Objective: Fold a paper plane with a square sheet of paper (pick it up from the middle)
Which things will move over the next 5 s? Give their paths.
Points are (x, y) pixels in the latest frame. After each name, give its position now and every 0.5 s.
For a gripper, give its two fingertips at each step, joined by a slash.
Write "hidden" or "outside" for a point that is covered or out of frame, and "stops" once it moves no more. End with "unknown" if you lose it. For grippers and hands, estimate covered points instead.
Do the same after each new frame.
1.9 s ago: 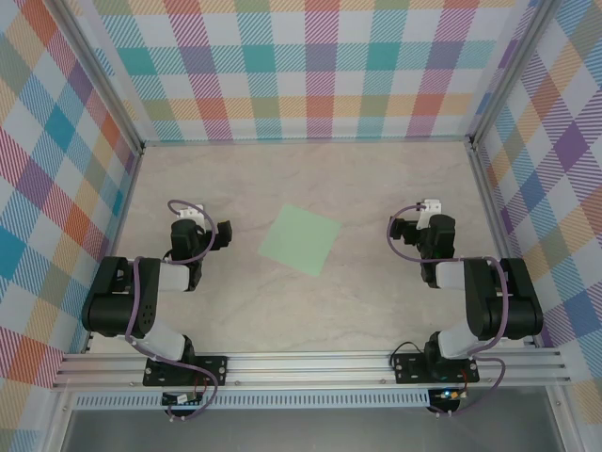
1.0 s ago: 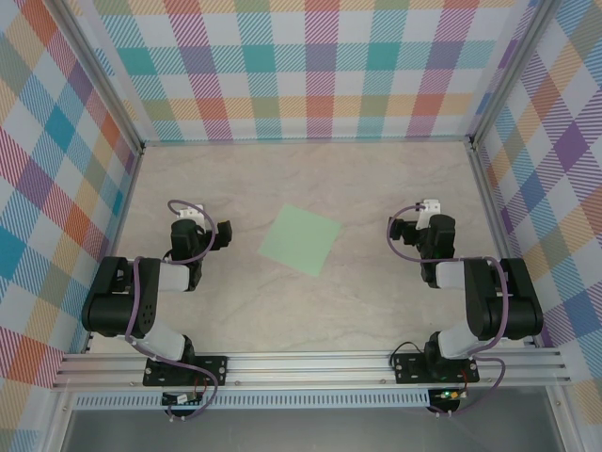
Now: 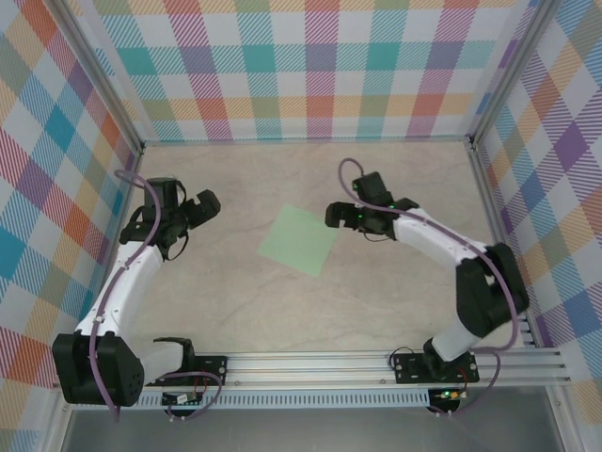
light green square paper sheet: (300, 239) (300, 239) (309, 246) (357, 271) stops
robot's left gripper: (183, 218)/(212, 202) (181, 223)/(211, 206) (182, 225)/(212, 209) (186, 228)/(215, 212) (190, 228)/(218, 212) (191, 228)/(220, 212) stops
robot's right gripper: (332, 217)/(362, 221) (298, 230)/(329, 226) (315, 238)/(346, 236) (361, 268)/(394, 268) (336, 260)/(369, 261) (337, 263)/(369, 265) (338, 266)/(368, 267) (340, 265)/(367, 267) (337, 256)/(368, 257) (337, 258)/(367, 260) (344, 259)/(361, 260)

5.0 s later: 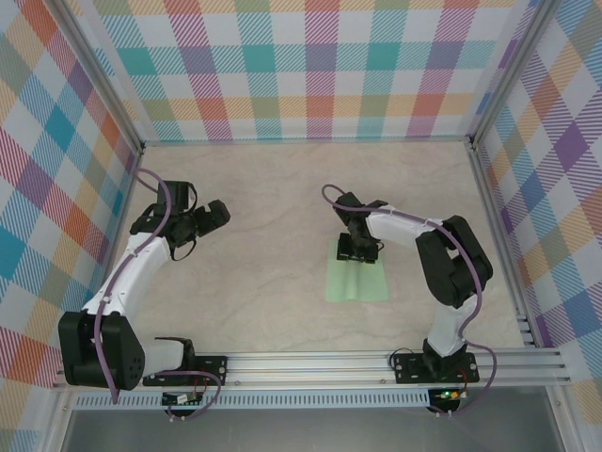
light green square paper sheet: (357, 269) (312, 253) (321, 267) stops
robot's left gripper: (194, 230)/(223, 215) (229, 251)/(250, 240) (279, 257)/(291, 252) (311, 266)/(317, 263) (317, 272)/(317, 272) (316, 272)/(316, 272) (315, 272)/(315, 272) (306, 264)/(314, 262) (290, 258)/(301, 253) (278, 264)/(287, 258) (286, 258)/(294, 253)
robot's right gripper: (344, 259)/(361, 260) (311, 241)/(317, 244) (320, 255)/(328, 258) (322, 256)/(331, 260) (321, 256)/(332, 260) (326, 257)/(342, 263) (323, 265)/(337, 269) (326, 267)/(337, 270) (324, 267)/(337, 271) stops

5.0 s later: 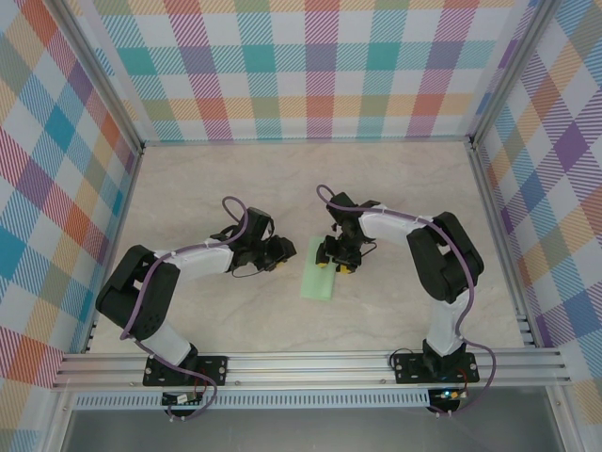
robot's left gripper: (286, 259)/(293, 253) (293, 261)/(298, 257) (298, 263)/(302, 260) (304, 267)/(307, 265) (309, 268)/(311, 267) (311, 267)/(312, 266) (310, 271)/(311, 270) stops
robot's right gripper: (322, 269)/(338, 273) (322, 269)/(338, 274) (322, 270)/(339, 274) (322, 270)/(339, 274) (322, 270)/(339, 274) (322, 270)/(339, 274) (322, 270)/(339, 275) (319, 266)/(337, 271) (324, 258)/(337, 262) (318, 264)/(324, 267) (321, 271)/(327, 273)

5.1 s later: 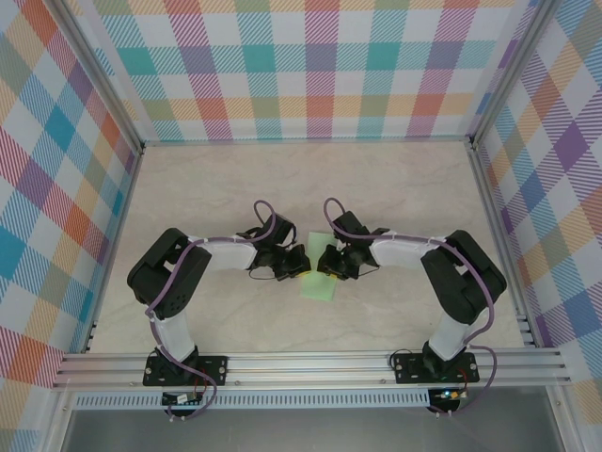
robot's right gripper: (321, 271)/(328, 273) (335, 272)/(341, 274) (323, 261)/(327, 262) (329, 260)/(332, 261) (332, 248)/(336, 249) (322, 250)/(326, 251) (327, 243)/(331, 245) (334, 233)/(338, 234) (325, 237)/(329, 239) (338, 228)/(342, 230) (325, 273)/(326, 274)

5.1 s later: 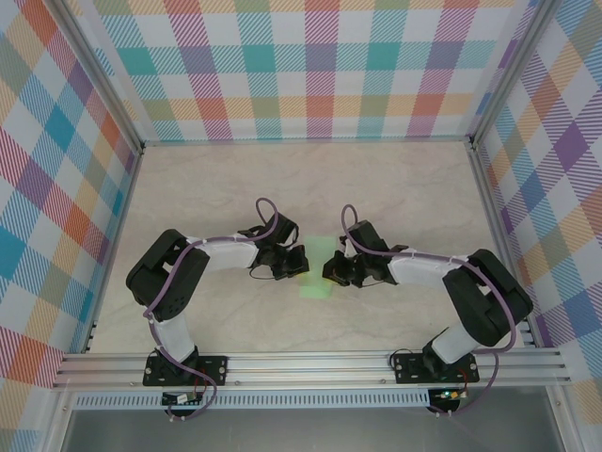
robot's left gripper: (305, 271)/(305, 271) (305, 271)/(305, 271) (305, 271)/(305, 271) (305, 272)/(305, 271) (305, 271)/(305, 271) (305, 271)/(305, 271) (305, 272)/(306, 272) (306, 272)/(306, 271) (306, 272)/(306, 272) (306, 272)/(306, 272) (289, 257)/(293, 256)
robot's right gripper: (322, 276)/(324, 277) (321, 285)/(322, 286) (326, 292)/(327, 292) (314, 286)/(315, 286) (331, 302)/(333, 302) (316, 274)/(317, 274) (327, 290)/(329, 291) (332, 287)/(334, 288) (320, 280)/(322, 280) (328, 297)/(329, 297) (315, 263)/(316, 263)

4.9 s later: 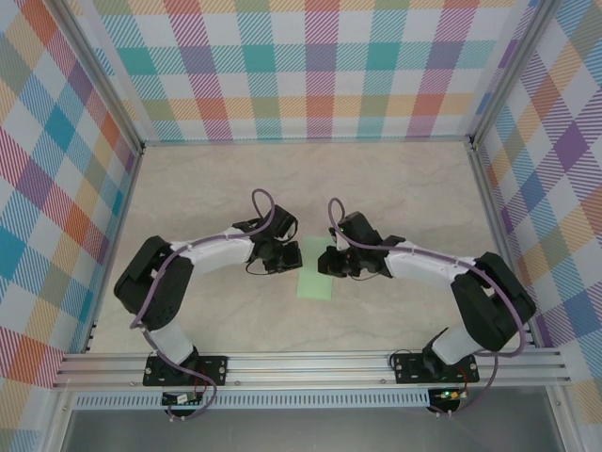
light green square paper sheet: (317, 267) (319, 266) (325, 261) stops
robot's left gripper: (296, 266)/(298, 265) (274, 262)/(280, 260) (292, 263)/(297, 261) (327, 272)/(328, 272) (335, 275)/(335, 275) (335, 278)/(335, 278) (334, 280)/(334, 280) (332, 284)/(332, 284) (328, 292)/(328, 292) (324, 287)/(324, 287) (328, 285)/(328, 285)
robot's right gripper: (319, 269)/(320, 270) (311, 252)/(312, 252) (330, 243)/(332, 243) (340, 256)/(341, 257) (339, 263)/(339, 263) (338, 265)/(338, 265) (336, 264)/(337, 264) stops

